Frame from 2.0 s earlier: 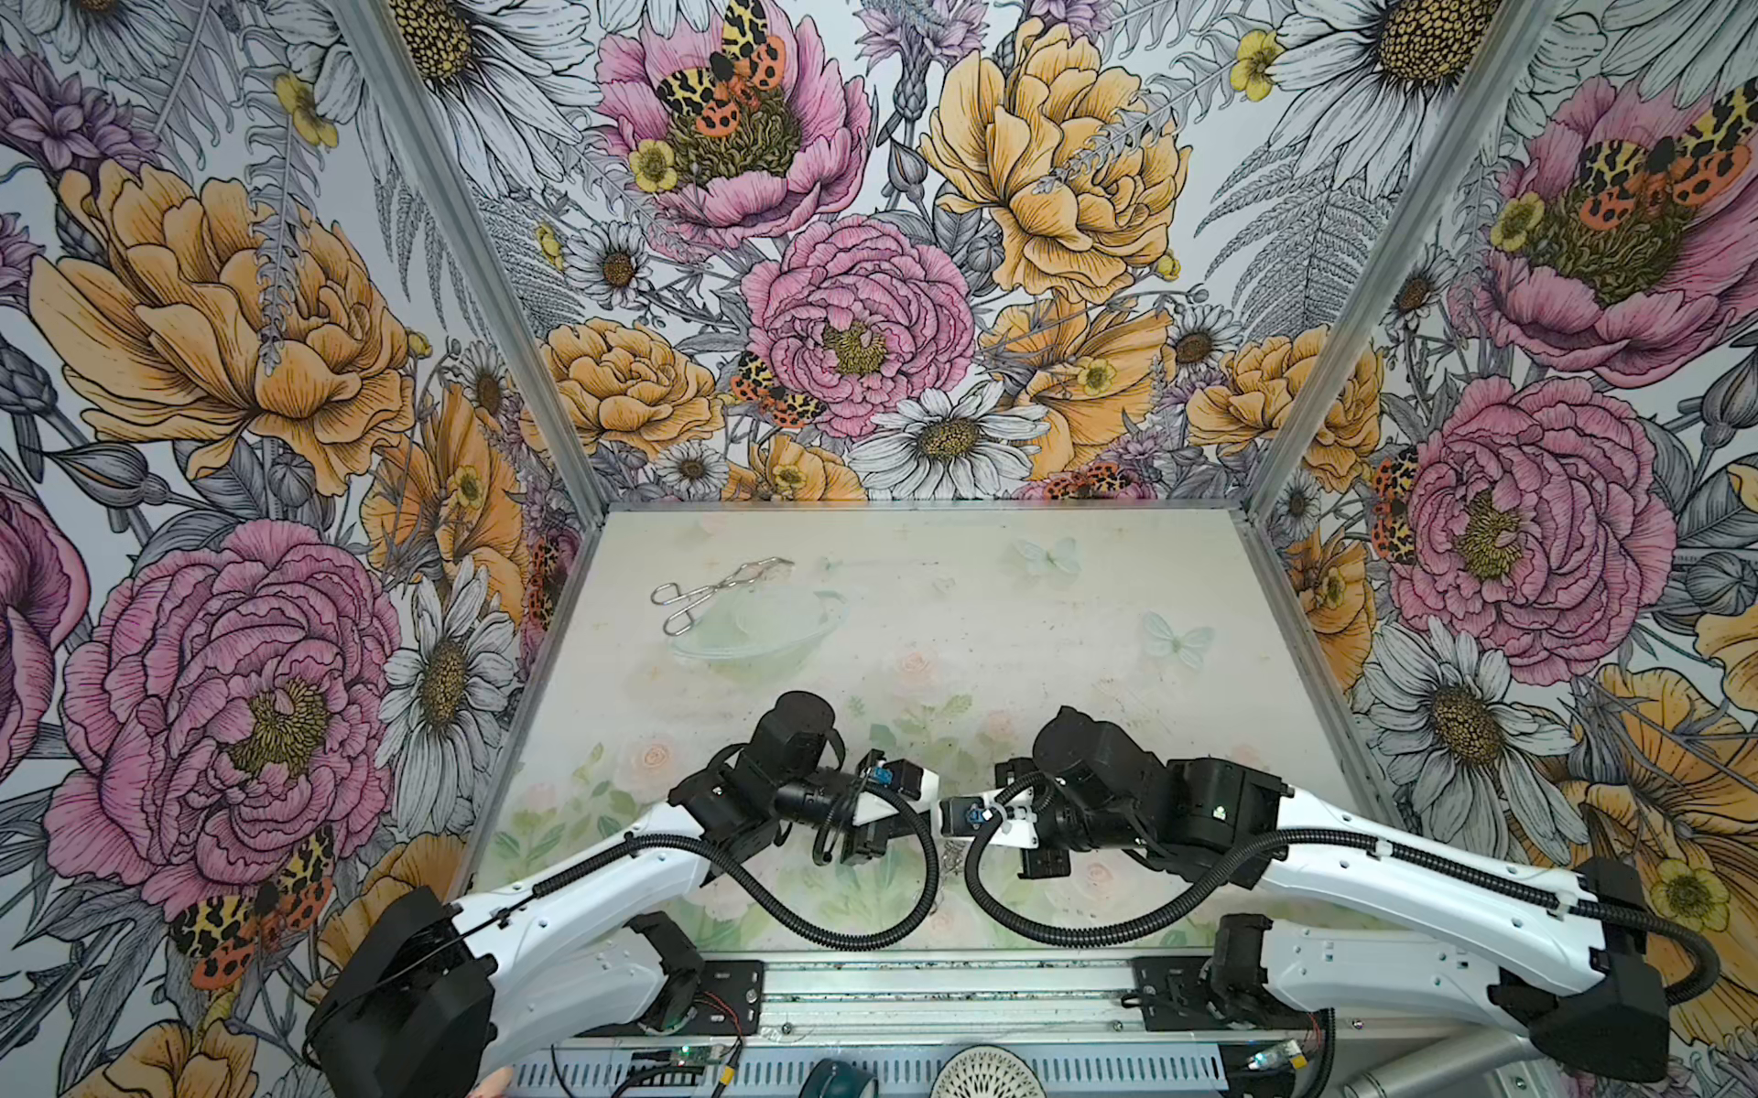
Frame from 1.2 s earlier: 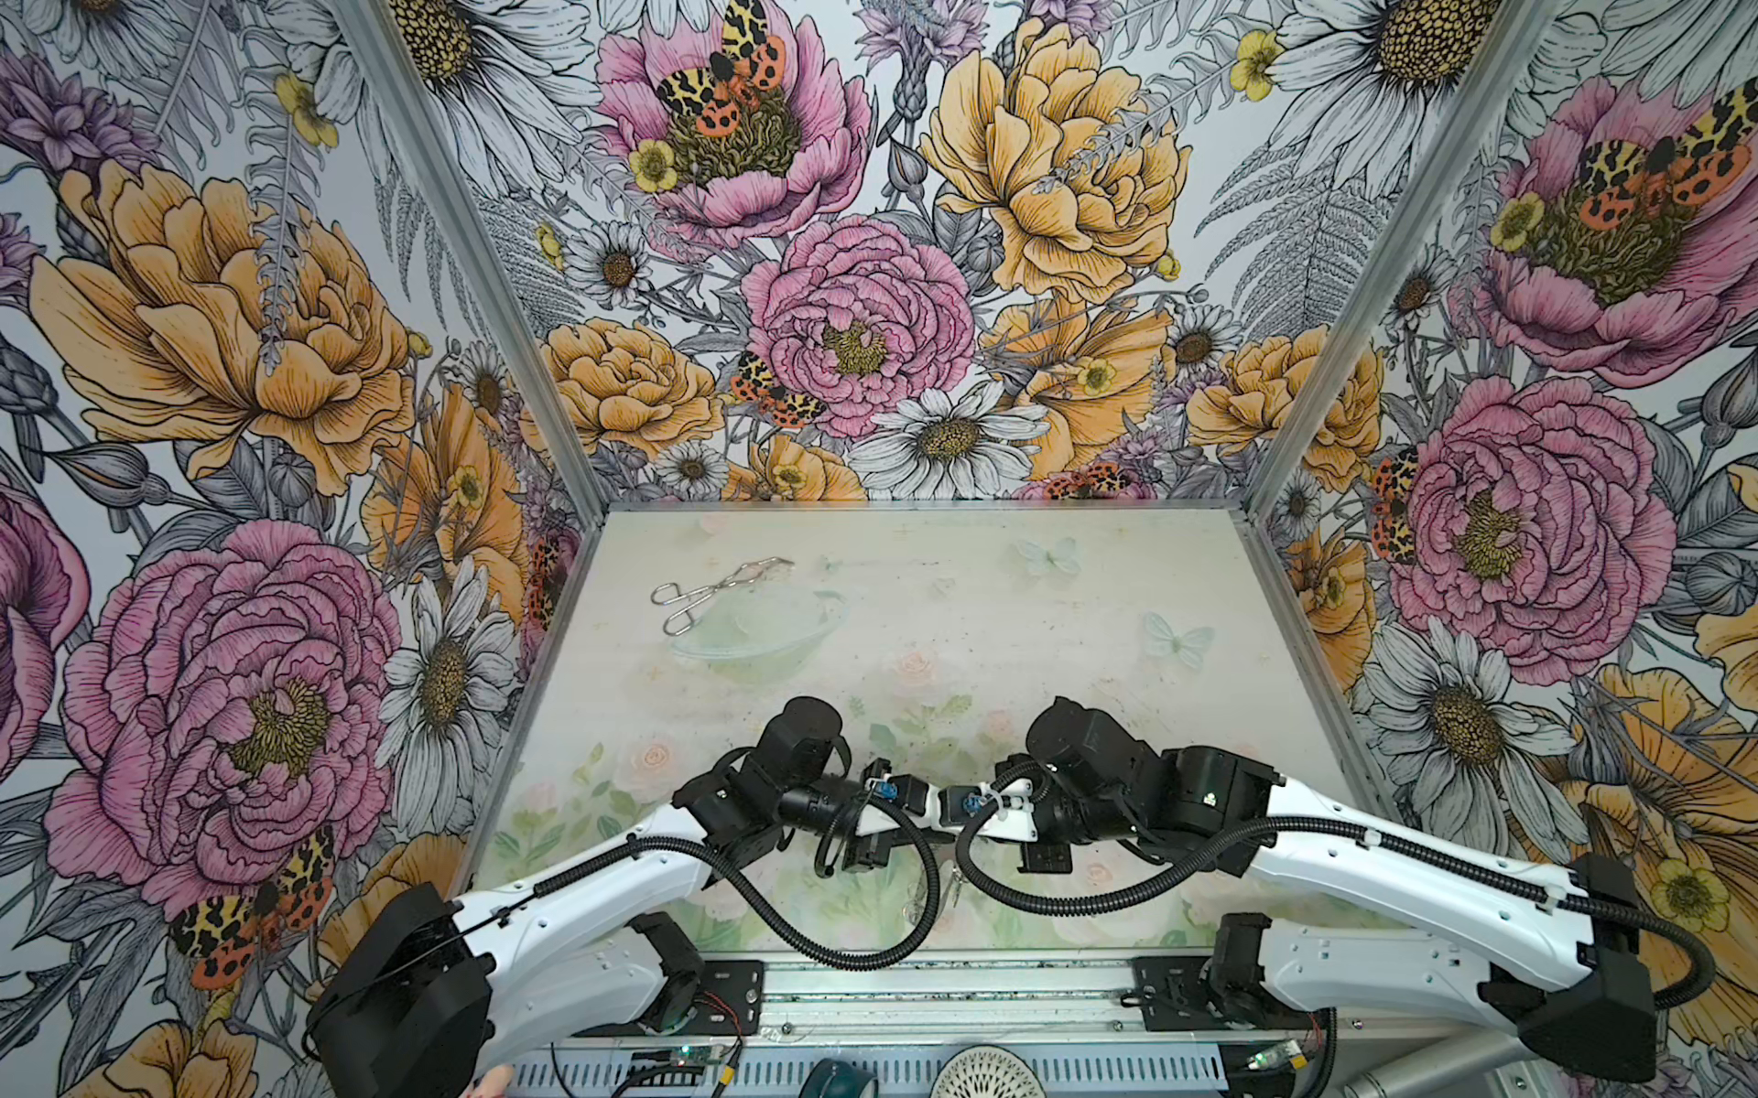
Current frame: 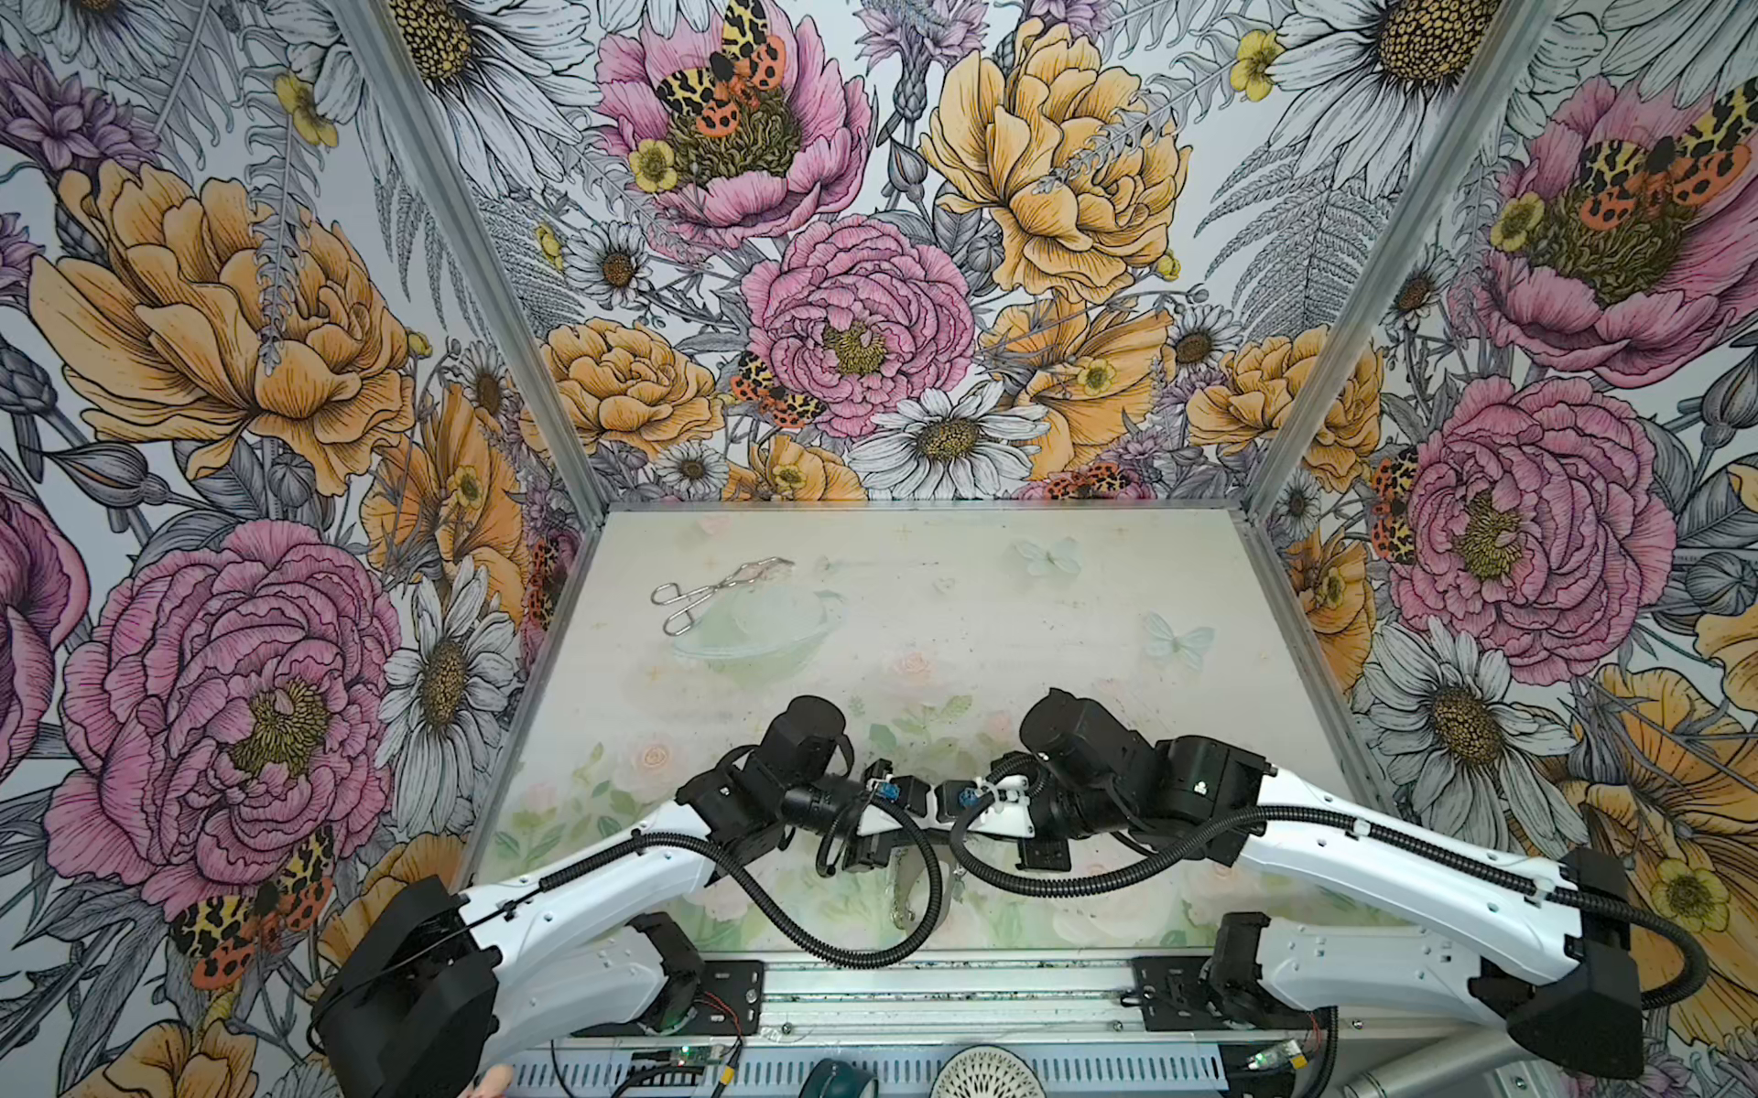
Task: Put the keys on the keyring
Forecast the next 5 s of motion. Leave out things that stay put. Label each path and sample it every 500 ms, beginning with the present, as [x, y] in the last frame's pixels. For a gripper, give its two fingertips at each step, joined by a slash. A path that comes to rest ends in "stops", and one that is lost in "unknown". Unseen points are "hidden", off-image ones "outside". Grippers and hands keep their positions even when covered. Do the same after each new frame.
large metal keyring holder: [918, 867] [926, 867] [953, 851] [953, 837] stops
robot's left gripper: [953, 842]/[953, 842] [955, 840]/[955, 840] [955, 832]/[955, 832] [951, 813]/[951, 814] [948, 807]/[948, 807] [948, 807]/[948, 807] [949, 807]/[949, 808] [941, 780]/[942, 797] [935, 764]/[939, 785] [943, 777]/[945, 791] [945, 776]/[946, 791]
robot's right gripper: [963, 829]/[963, 825] [957, 826]/[956, 817] [951, 814]/[953, 789] [969, 802]/[972, 776] [964, 815]/[964, 801] [960, 813]/[961, 806] [960, 806]/[960, 804] [970, 783]/[971, 781] stops

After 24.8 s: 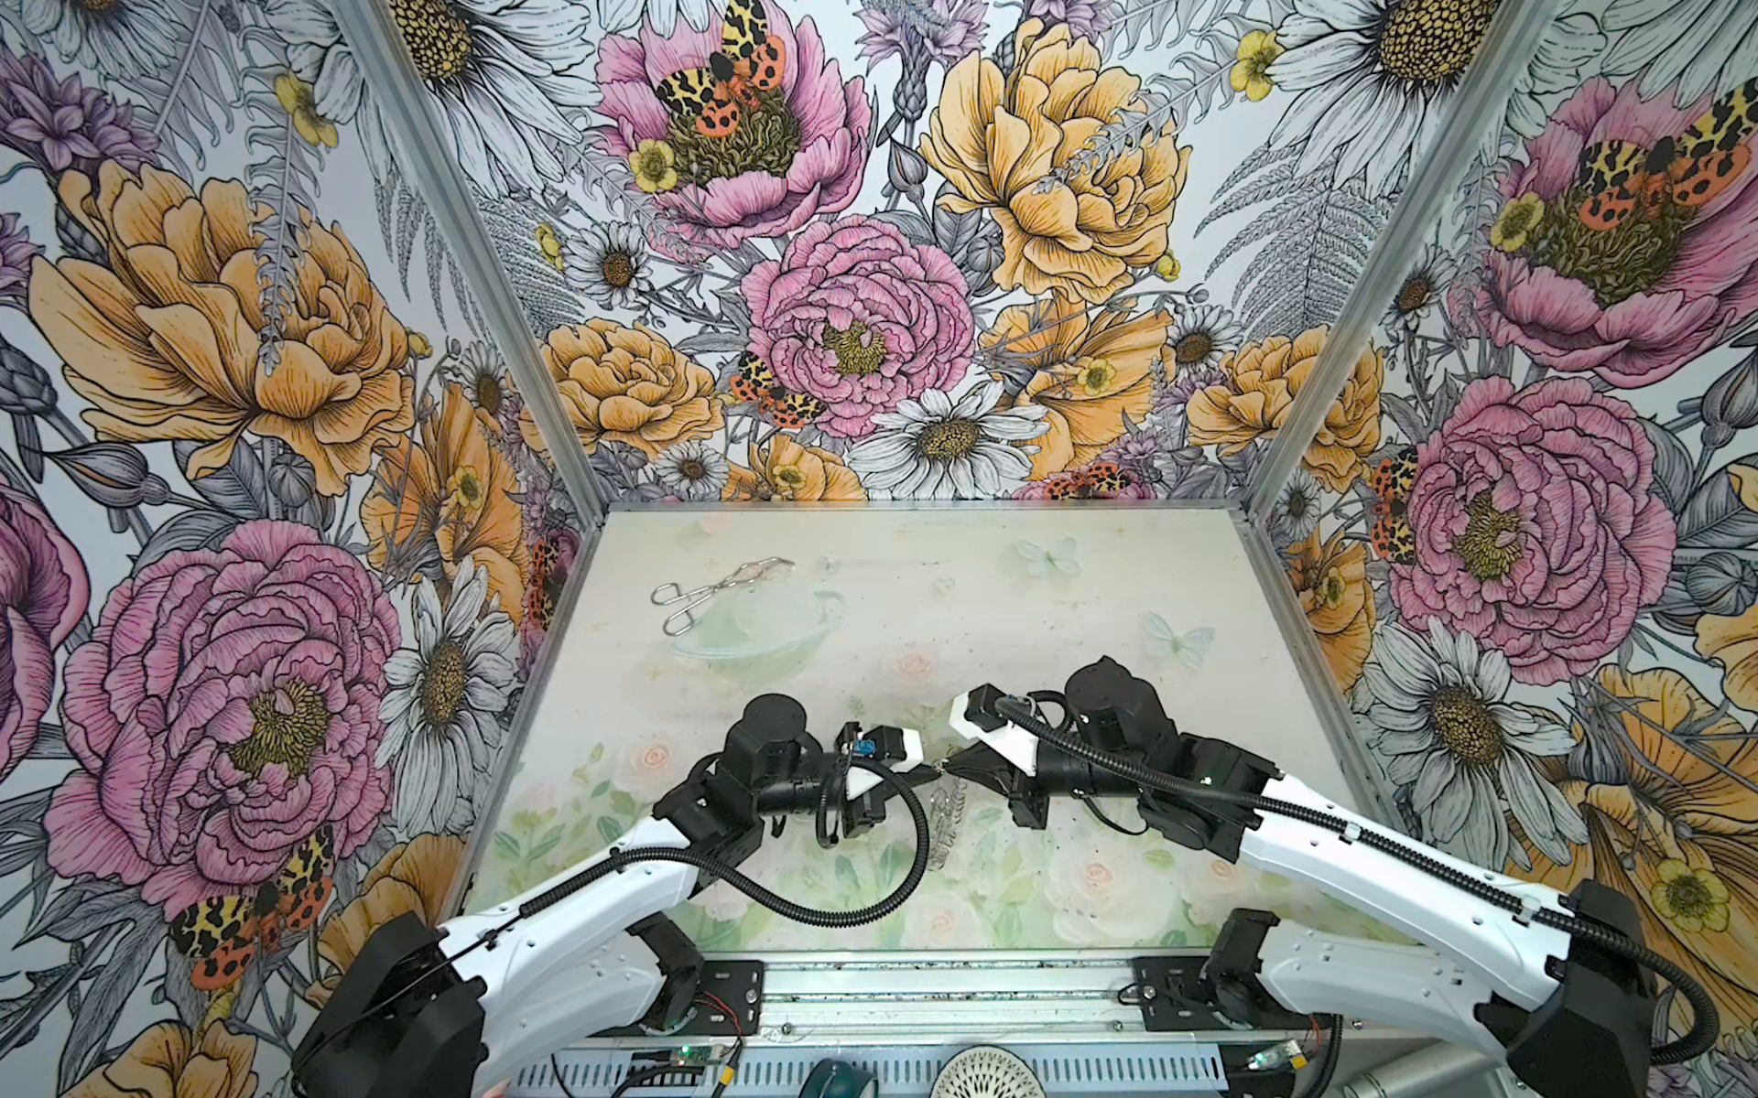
large metal keyring holder: [942, 815] [942, 804] [972, 799] [972, 777] [942, 734] [930, 711] [930, 697] [938, 692] [944, 696] [896, 662] hidden
small key with red tag: [939, 788] [934, 777] [942, 771] [948, 744] [940, 713] [935, 700] [936, 689] [946, 682] [952, 681] hidden hidden
robot's left gripper: [938, 775]/[938, 775] [936, 772]/[936, 772] [933, 765]/[935, 771] [927, 744]/[932, 761] [910, 723]/[926, 741] [897, 746]/[923, 767] [905, 733]/[930, 754] [926, 735]/[932, 741] [928, 726]/[928, 726] [880, 677]/[881, 677] [821, 724]/[821, 724]
robot's right gripper: [946, 767]/[946, 765] [940, 755]/[941, 753] [935, 739]/[936, 737] [951, 711]/[953, 709] [961, 702]/[963, 701] [957, 687]/[959, 686] [957, 675]/[959, 675] [965, 667]/[967, 666] [968, 656]/[970, 655] [1061, 631]/[1100, 625] [1069, 644]/[1109, 641]

